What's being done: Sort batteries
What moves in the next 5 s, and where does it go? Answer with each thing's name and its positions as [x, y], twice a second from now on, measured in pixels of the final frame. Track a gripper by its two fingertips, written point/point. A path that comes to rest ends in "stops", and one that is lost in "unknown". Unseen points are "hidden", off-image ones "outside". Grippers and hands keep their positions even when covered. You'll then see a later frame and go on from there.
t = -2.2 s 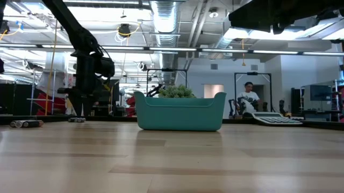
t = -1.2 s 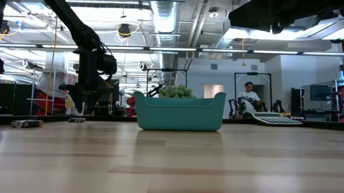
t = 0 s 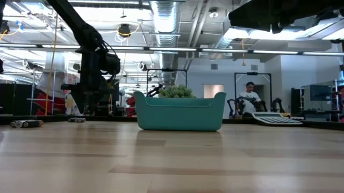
gray battery: [73, 120] [73, 120] [73, 120] [73, 120] [73, 120] [73, 120] [73, 120] [72, 120] [71, 120] [70, 120] [66, 120]
robot's left gripper: [81, 112]/[89, 113] [85, 111]/[93, 112] [93, 105]/[102, 105] [96, 104]/[105, 105] [82, 109]/[91, 111] [78, 113]/[87, 115] [80, 115]/[90, 117] [78, 115]/[88, 116] [79, 115]/[88, 116] [86, 114]/[94, 114] [83, 115]/[91, 116]

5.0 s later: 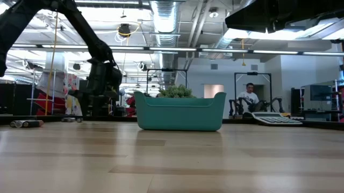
dark battery: [79, 120] [79, 120] [79, 120] [79, 120] [79, 120] [79, 120] [79, 120] [79, 120] [78, 120] [80, 118] [91, 109]
robot's left gripper: [83, 115]/[91, 116] [76, 115]/[84, 117] [74, 116]/[82, 117] [78, 114]/[86, 115] [81, 111]/[90, 112] [77, 118]/[85, 119] [76, 116]/[84, 117] [72, 117]/[80, 119] [75, 118]/[79, 119] [76, 117]/[78, 118] [78, 113]/[80, 113]

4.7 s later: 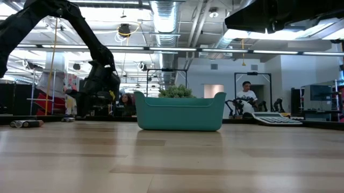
dark battery: [81, 117] [99, 103] [116, 90] [134, 76] [166, 56] [182, 63] [183, 79] [184, 92] hidden hidden hidden
robot's left gripper: [78, 114]/[80, 115] [81, 110]/[83, 110] [105, 89]/[106, 88] [135, 76]/[136, 75] [166, 56]/[166, 54] [182, 62]/[182, 60] [184, 75]/[185, 74] [182, 78]/[185, 76] [181, 71]/[184, 69] [167, 49]/[168, 44] [140, 50]/[139, 44]
robot's right gripper: [224, 23]/[227, 27] [224, 23]/[227, 27] [224, 23]/[227, 27] [224, 17]/[227, 21] [224, 16]/[227, 20] outside/[246, 2] outside/[246, 3] outside/[245, 4] outside/[245, 7] [242, 6]/[243, 12] [296, 39]/[290, 51]

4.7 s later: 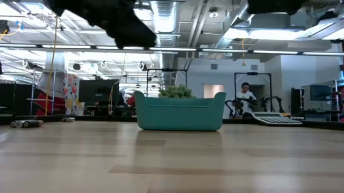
robot's left gripper: [154, 45]/[154, 39] [139, 50]/[138, 43] [138, 42]/[136, 35] [138, 42]/[136, 34] [138, 42]/[136, 34] [138, 42]/[136, 34] [138, 43]/[136, 35] [138, 43]/[136, 36] stops
robot's right gripper: [247, 5]/[248, 12] [337, 45]/[328, 60] outside outside outside outside outside outside outside outside outside

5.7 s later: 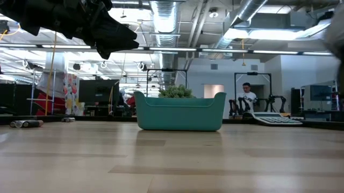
robot's left gripper: [137, 45]/[135, 38] [137, 45]/[135, 38] [138, 45]/[136, 37] [133, 34]/[132, 27] [129, 39]/[129, 33] [129, 41]/[129, 34] [127, 47]/[127, 41] [127, 59]/[128, 54] [131, 60]/[132, 56] [80, 81]/[74, 82] [40, 95]/[21, 96]
robot's right gripper: outside [317, 52]/[316, 55] [218, 30]/[218, 32] [174, 43]/[174, 44] [177, 68]/[178, 69] [176, 70]/[179, 72] [180, 41]/[182, 46] [230, 31]/[231, 38] [261, 38]/[256, 47] [256, 51]/[251, 58] [234, 43]/[230, 51]

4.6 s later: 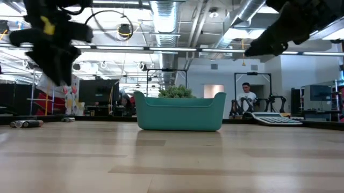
robot's left gripper: [69, 84]/[59, 84] [41, 95]/[23, 96] [38, 103]/[19, 103] [42, 112]/[21, 112] [42, 116]/[24, 116] [40, 117]/[22, 115] [43, 114]/[37, 116] [42, 113]/[49, 117] [31, 117]/[41, 122] [33, 115]/[44, 121] [24, 121]/[36, 127]
robot's right gripper: [250, 46]/[245, 54] [232, 44]/[228, 51] stops

